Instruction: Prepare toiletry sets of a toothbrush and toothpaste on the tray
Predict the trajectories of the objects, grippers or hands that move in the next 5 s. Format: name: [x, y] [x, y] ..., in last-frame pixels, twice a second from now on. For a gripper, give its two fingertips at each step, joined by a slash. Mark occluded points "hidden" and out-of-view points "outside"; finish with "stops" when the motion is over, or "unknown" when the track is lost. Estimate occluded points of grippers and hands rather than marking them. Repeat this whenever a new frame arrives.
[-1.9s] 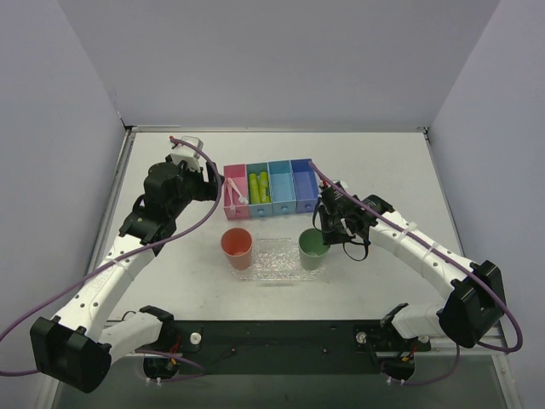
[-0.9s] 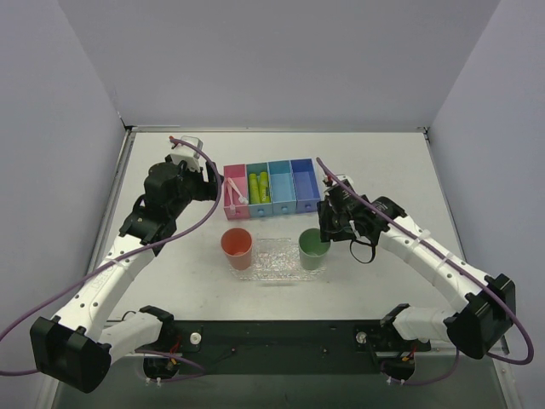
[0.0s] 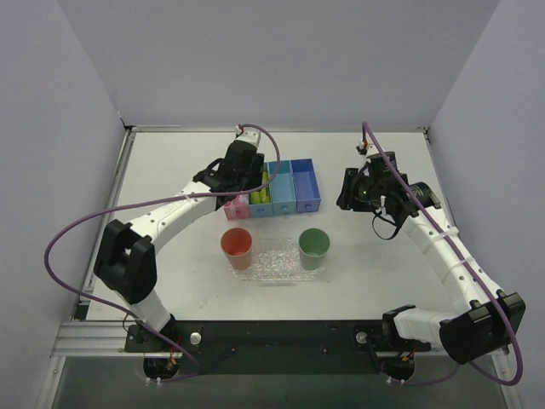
robot's left gripper: [243, 178]/[258, 180] [250, 184]/[259, 186] [253, 184]/[262, 186] [252, 184]/[261, 186] [250, 186]/[259, 188] [250, 190]/[260, 191] [254, 192]/[255, 192] [254, 190]/[254, 190] [254, 179]/[254, 179] stops
robot's right gripper: [338, 202]/[349, 203] [341, 199]/[351, 200] [342, 200]/[351, 202] [341, 200]/[351, 202] [342, 199]/[351, 201] [341, 199]/[351, 201] [342, 199]/[351, 201] [343, 199]/[352, 201] [343, 199]/[351, 201] [342, 198]/[351, 200] [315, 191]/[323, 191]

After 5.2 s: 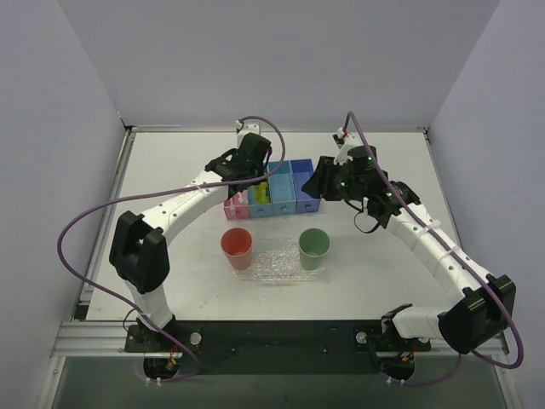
yellow-green toothpaste tube: [258, 179] hidden [263, 173] [259, 171] [259, 169] [273, 170] [273, 161] [273, 152] [280, 149] [287, 158] [288, 173]
robot's left gripper: [254, 175]/[254, 175] [260, 174]/[260, 174] [259, 176]/[259, 176] [255, 174]/[255, 174] [256, 174]/[259, 174] [252, 175]/[272, 175] [240, 159]/[263, 160] [231, 158]/[254, 169] [250, 164]/[267, 187] [263, 160]/[278, 183] [272, 161]/[286, 185]
robot's right gripper: [302, 188]/[313, 188] [264, 198]/[277, 194] [256, 196]/[268, 192] [259, 192]/[261, 191] [263, 192]/[265, 192] [278, 183]/[280, 183] [275, 174]/[277, 174] [279, 164]/[281, 165] [289, 154]/[290, 155] [297, 169]/[298, 170] [298, 182]/[299, 183]

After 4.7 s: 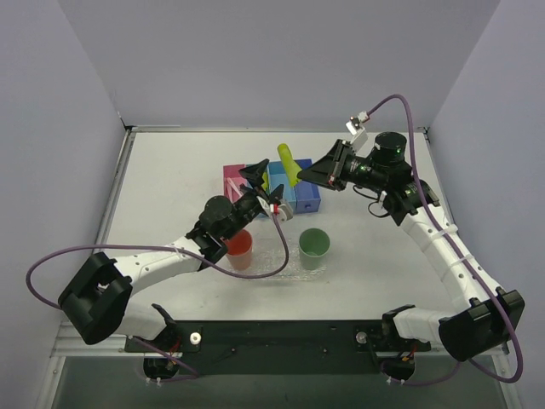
yellow-green toothpaste tube: [289, 164] [287, 178] [287, 189] [285, 189] [273, 187] [271, 209] [269, 230] [269, 231] [270, 231] [284, 222] [284, 226]
robot's left gripper: [268, 160]/[283, 183] [276, 164]/[289, 187] [282, 167]/[294, 184] [289, 177]/[292, 182] [282, 180]/[286, 187] [281, 223]/[281, 229] [281, 238]/[279, 244] [281, 240]/[279, 245] [282, 232]/[278, 250] [236, 188]/[248, 209] [220, 180]/[237, 195]
robot's right gripper: [298, 174]/[300, 175] [298, 184]/[299, 186] [297, 191]/[298, 192] [297, 191]/[298, 193] [314, 174]/[321, 181] [294, 202]/[301, 189] [272, 224]/[277, 210] [265, 220]/[269, 210] [266, 213]/[267, 211] [296, 205]/[298, 202] [280, 213]/[281, 210]

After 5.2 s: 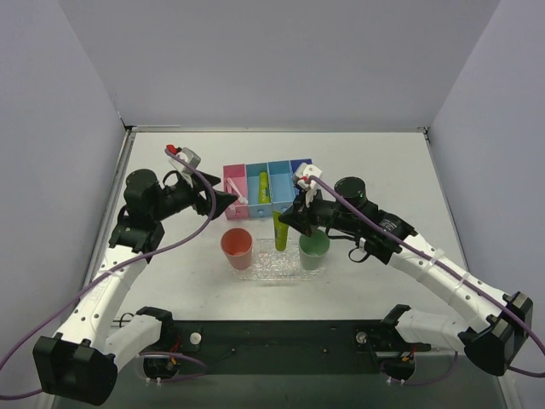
yellow-green toothpaste tube: [281, 230] [279, 234] [279, 235] [279, 235] [278, 237] [278, 239] [278, 241] stops
robot's left gripper: [220, 179]/[237, 195] [221, 180]/[237, 196] [221, 180]/[238, 196] [221, 180]/[238, 196] [221, 180]/[238, 196] [221, 180]/[238, 196] [222, 180]/[238, 196] [222, 180]/[238, 196] [217, 177]/[235, 191] [236, 166]/[253, 168] [254, 173]/[263, 173]
robot's right gripper: [279, 218]/[280, 215] [276, 224]/[278, 221] [275, 224]/[276, 222] [275, 225]/[276, 223] [274, 227]/[276, 225] [274, 230]/[275, 227] [275, 234]/[276, 231] [273, 232]/[276, 226] [270, 230]/[276, 219] [295, 194]/[305, 187] [321, 182]/[331, 177]

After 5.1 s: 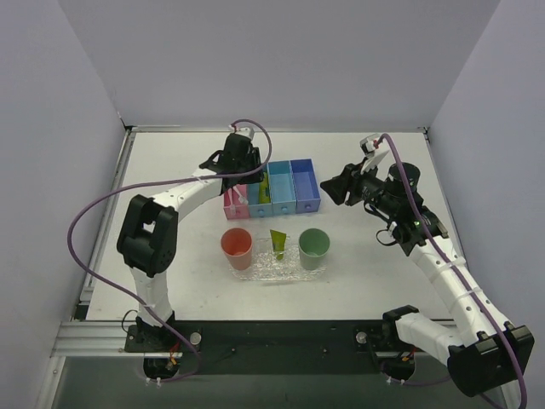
yellow-green toothpaste tube: [264, 187] [263, 188] [261, 188] [261, 188] [261, 188] [260, 187] [259, 185] [254, 184] [244, 188] [237, 192] [243, 195]
robot's left gripper: [254, 177]/[263, 176] [256, 185]/[264, 184] [257, 184]/[266, 184] [257, 184]/[266, 184] [261, 185]/[262, 185] [260, 188]/[260, 188] [259, 174]/[259, 174] [252, 164]/[252, 164] [238, 170]/[238, 170] [232, 179]/[232, 179] [223, 179]/[240, 177]
robot's right gripper: [322, 183]/[332, 178] [323, 187]/[333, 183] [324, 190]/[334, 185] [323, 192]/[333, 188] [325, 193]/[335, 189] [325, 194]/[335, 190] [325, 194]/[335, 190] [298, 199]/[308, 193] [252, 220]/[261, 212] [237, 213]/[243, 209] [241, 215]/[243, 213]

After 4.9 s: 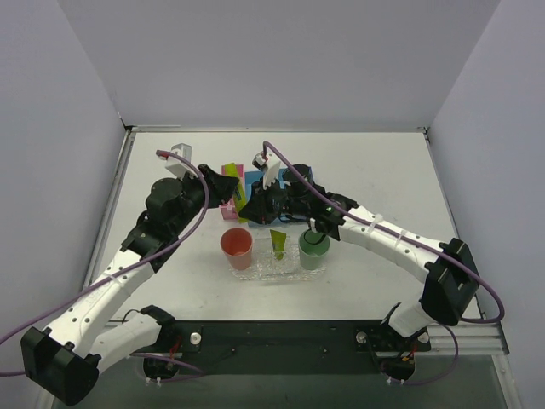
yellow-green toothpaste tube: [238, 193] [258, 199] [281, 236] [294, 270] [293, 279] [292, 286] [288, 264] [284, 236] [280, 222] stops
robot's left gripper: [227, 180]/[238, 178] [222, 180]/[238, 186] [258, 201]/[261, 224] [277, 226]/[276, 251] [286, 253]/[279, 277] [285, 275]/[280, 287] [285, 278]/[281, 286] [273, 235]/[273, 243] [269, 222]/[269, 231] [266, 220]/[267, 228] [266, 219]/[267, 227]
robot's right gripper: [239, 213]/[241, 211] [262, 220]/[264, 218] [288, 253]/[289, 251] [301, 288]/[302, 286] [301, 297]/[302, 296] [302, 301]/[303, 299] [303, 291]/[306, 286] [306, 245]/[312, 238] [292, 212]/[295, 209] [292, 214]/[294, 212] [291, 213]/[292, 212]

